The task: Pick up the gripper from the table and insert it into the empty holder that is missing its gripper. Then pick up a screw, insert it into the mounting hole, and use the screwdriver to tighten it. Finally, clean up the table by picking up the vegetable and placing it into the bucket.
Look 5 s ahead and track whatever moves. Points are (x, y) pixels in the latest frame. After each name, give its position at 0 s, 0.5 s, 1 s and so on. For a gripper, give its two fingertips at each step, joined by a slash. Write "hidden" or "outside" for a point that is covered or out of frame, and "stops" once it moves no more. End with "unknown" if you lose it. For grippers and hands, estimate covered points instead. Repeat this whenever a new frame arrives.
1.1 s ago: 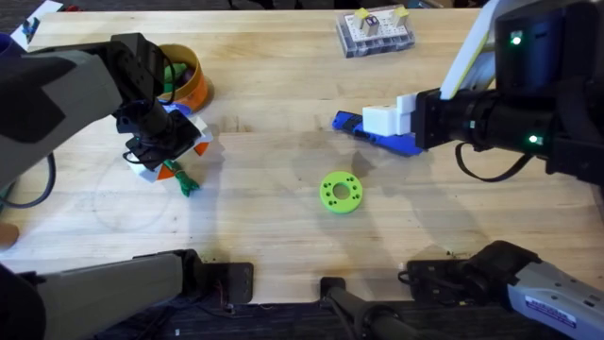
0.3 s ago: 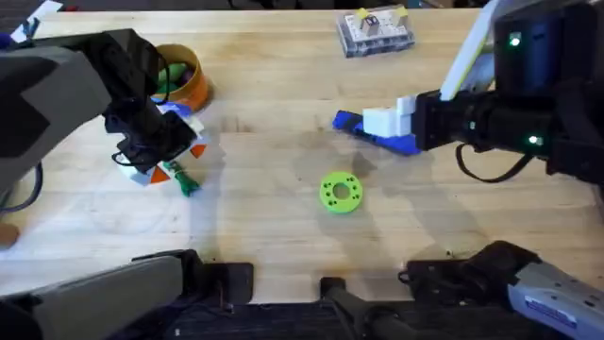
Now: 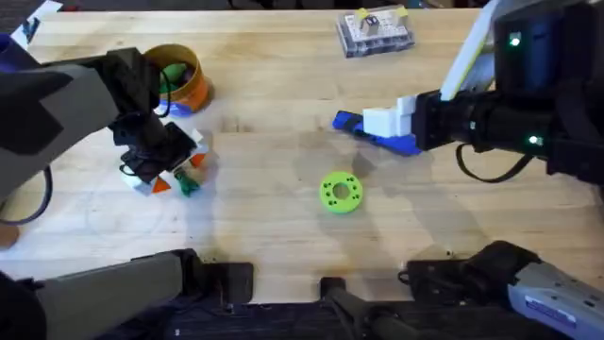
green toy vegetable: (181, 178) (180, 179) (172, 164) (170, 125) (169, 86) (174, 75) stops
robot's left gripper: (171, 185)/(195, 165) (179, 178)/(181, 176) (174, 158)/(174, 158) (141, 54)/(141, 54) (166, 68)/(166, 68) (158, 80)/(185, 46) (116, 88)/(165, 53) (116, 114)/(171, 84) stops

